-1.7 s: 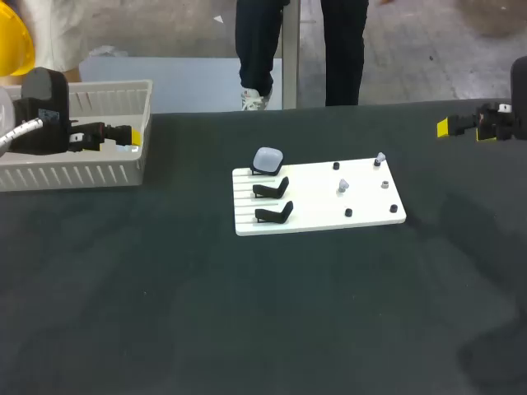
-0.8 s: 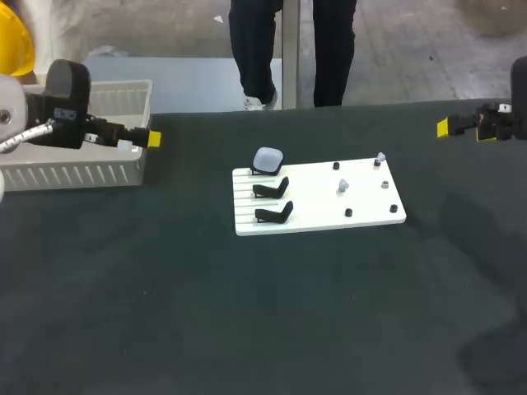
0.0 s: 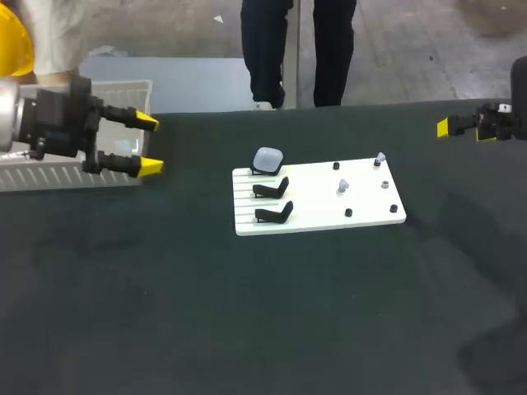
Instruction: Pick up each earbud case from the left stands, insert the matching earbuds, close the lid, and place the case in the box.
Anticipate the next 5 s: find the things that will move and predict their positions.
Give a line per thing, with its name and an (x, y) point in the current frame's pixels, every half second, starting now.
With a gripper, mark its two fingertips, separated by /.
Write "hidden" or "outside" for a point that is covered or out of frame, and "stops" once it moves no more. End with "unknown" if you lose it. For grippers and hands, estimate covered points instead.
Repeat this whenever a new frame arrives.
robot's left gripper: (156, 127)/(160, 164) (199, 133)/(206, 169) (229, 144)/(236, 177) (232, 143)/(239, 175) (244, 142)/(254, 172) (257, 148)/(265, 173) (265, 154)/(269, 170) (268, 158)/(271, 171) (268, 159)/(271, 169) (268, 161)/(270, 169) (266, 155)/(267, 162)

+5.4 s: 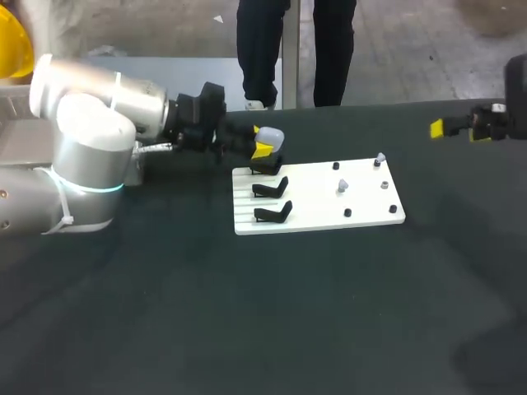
lavender earbud case: (269, 140) (292, 128) (314, 125) (318, 128) (310, 127) (301, 124) (291, 122) stops
robot's left gripper: (269, 141)/(270, 149) (292, 127)/(293, 136) (317, 125)/(317, 135) (319, 129)/(319, 139) (315, 129)/(315, 138) (298, 124)/(298, 133) (293, 126)/(294, 134) stops
robot's right gripper: (434, 134)/(471, 137) (374, 138)/(411, 136) (339, 142)/(373, 139) (330, 137)/(362, 135) (334, 128)/(367, 125) (367, 147)/(408, 136) (379, 155)/(423, 139) (365, 168)/(406, 153) (370, 168)/(395, 158) (374, 168)/(393, 160) (375, 166)/(392, 160)

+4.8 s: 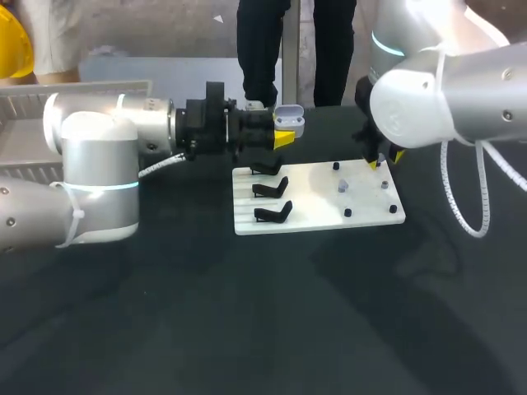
lavender earbud: (380, 158) (380, 158) (381, 158) (376, 138) (373, 124) (367, 119) (347, 123) (334, 128) (318, 119) (301, 111) (294, 111)
robot's right gripper: (375, 167)/(393, 160) (376, 165)/(390, 159) (380, 162)/(386, 159) (376, 143)/(383, 140) (368, 121)/(376, 118) (363, 121)/(371, 119) (342, 127)/(352, 128) (333, 132)/(342, 135) (316, 112)/(324, 115) (298, 106)/(306, 110) (296, 116)/(304, 119)

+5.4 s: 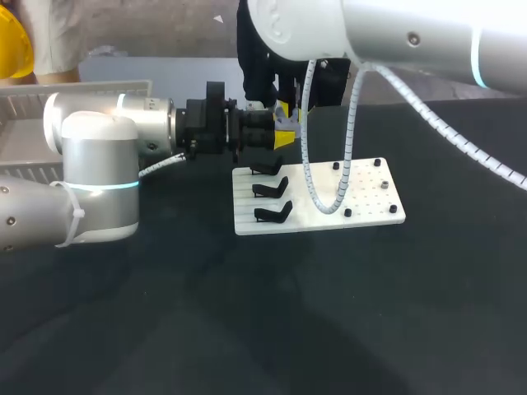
robot's right gripper: (294, 117)/(302, 120) (294, 117)/(302, 120) (293, 119)/(301, 122) (292, 122)/(300, 126) (278, 111)/(298, 119) (282, 122)/(336, 130) (303, 131)/(360, 143) (317, 145)/(371, 160) (329, 177)/(379, 191) (324, 181)/(366, 192) (332, 189)/(355, 195)

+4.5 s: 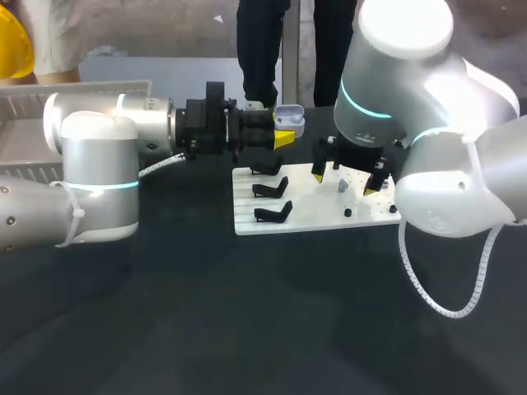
lavender earbud: (343, 186) (343, 186) (343, 186) (343, 186) (343, 186) (343, 184) (345, 170) (330, 141) (301, 120) (284, 112) (284, 113)
robot's right gripper: (324, 181)/(366, 192) (332, 189)/(355, 195) (333, 188)/(355, 194) (335, 189)/(351, 193) (340, 188)/(349, 191) (340, 185)/(348, 187) (344, 174)/(353, 176) (325, 144)/(335, 144) (292, 122)/(301, 119) (278, 114)/(287, 110) (279, 113)/(287, 109)

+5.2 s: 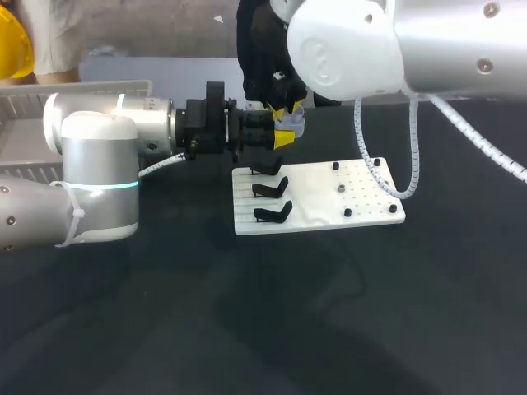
robot's right gripper: (281, 115)/(289, 111) (282, 117)/(290, 114) (282, 118)/(289, 115) (282, 121)/(289, 117) (282, 124)/(289, 119) (280, 127)/(291, 120) (278, 124)/(293, 115) (273, 107)/(289, 98) (284, 89)/(301, 83) (288, 103)/(305, 98) (290, 104)/(309, 99)

